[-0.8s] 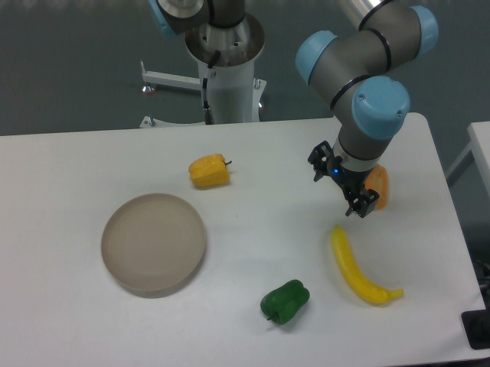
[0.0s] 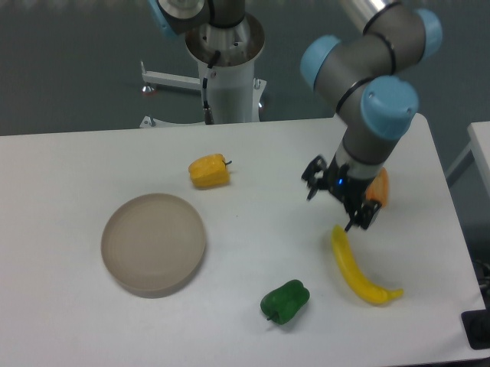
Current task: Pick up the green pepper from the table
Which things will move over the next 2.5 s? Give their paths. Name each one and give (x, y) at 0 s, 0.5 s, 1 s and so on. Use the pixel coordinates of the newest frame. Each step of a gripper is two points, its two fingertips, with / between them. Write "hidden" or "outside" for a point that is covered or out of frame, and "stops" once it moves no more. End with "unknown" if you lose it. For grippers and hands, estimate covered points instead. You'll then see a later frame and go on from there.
green pepper: (285, 301) (285, 301) (285, 301) (285, 301) (305, 258) (316, 233)
gripper: (349, 223)/(314, 195) (322, 277)/(287, 249) (313, 301)/(279, 273) (305, 306)/(273, 278) (296, 272)/(296, 272) (335, 203)/(335, 203)

